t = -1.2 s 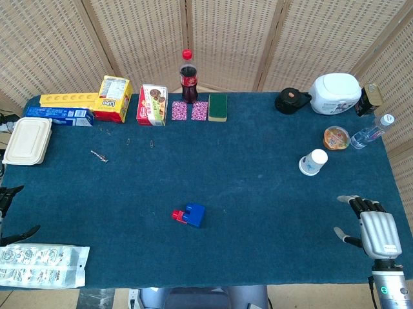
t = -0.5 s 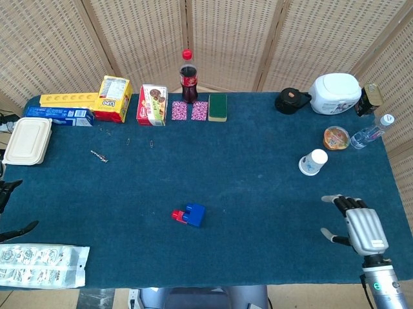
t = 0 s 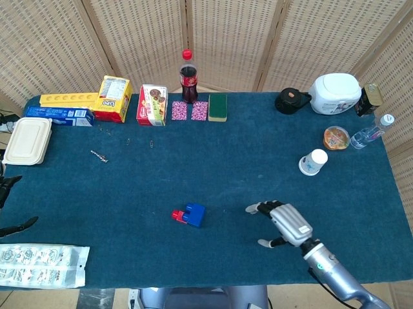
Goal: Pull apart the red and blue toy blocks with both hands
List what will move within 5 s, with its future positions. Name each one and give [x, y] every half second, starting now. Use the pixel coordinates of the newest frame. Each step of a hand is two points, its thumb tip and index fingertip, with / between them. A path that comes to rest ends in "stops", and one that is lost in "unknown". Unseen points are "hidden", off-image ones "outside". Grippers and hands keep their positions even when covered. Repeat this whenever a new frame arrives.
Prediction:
blue toy block: [194, 215] [194, 215] [194, 215] [194, 215] [194, 215] [194, 215] [194, 214] [193, 209] [194, 208] [197, 205] [211, 198]
red toy block: [179, 216] [179, 216] [179, 216] [179, 216] [179, 216] [179, 216] [180, 217] [181, 218] [182, 218] [184, 214] [196, 205]
left robot hand: [37, 218]/[21, 176] [30, 217]/[13, 177] [25, 217]/[6, 178] [21, 218]/[1, 179] [21, 217]/[2, 178] [22, 216]/[3, 177] [21, 217]/[1, 178] [21, 217]/[1, 178] [24, 217]/[3, 178] [35, 219]/[22, 178] [72, 222]/[71, 182]
right robot hand: [259, 241]/[247, 210] [225, 241]/[210, 199] [211, 234]/[195, 192] [212, 223]/[198, 182] [208, 226]/[194, 184] [203, 231]/[188, 189] [196, 230]/[184, 188] [200, 220]/[190, 181] [199, 221]/[190, 194] [201, 218]/[195, 193] [214, 210]/[210, 186]

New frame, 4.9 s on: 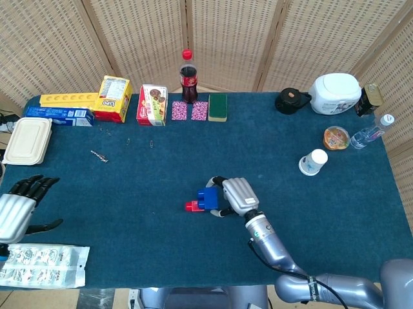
blue toy block: [208, 198] [220, 194] [225, 195] [228, 195] [229, 196] [229, 197] [230, 196] [234, 195] [236, 196] [236, 200] [239, 200]
red toy block: [194, 206] [205, 201] [210, 202] [212, 202] [213, 202] [212, 204] [211, 204] [200, 202] [167, 199] [159, 204] [156, 206]
left robot hand: [62, 221]/[59, 179] [112, 227]/[119, 194] [154, 216]/[157, 193] [184, 216]/[186, 196] [196, 215]/[197, 196] [207, 215]/[208, 196] [211, 213]/[211, 197] [200, 210]/[199, 196] [166, 207]/[166, 193] [162, 213]/[165, 193] [157, 210]/[164, 172]
right robot hand: [212, 211]/[207, 187] [223, 207]/[219, 182] [228, 209]/[225, 183] [230, 208]/[228, 182] [231, 209]/[228, 183] [230, 210]/[228, 185] [232, 210]/[230, 184] [236, 208]/[234, 182] [238, 209]/[236, 184] [240, 212]/[236, 186] [244, 206]/[240, 176]

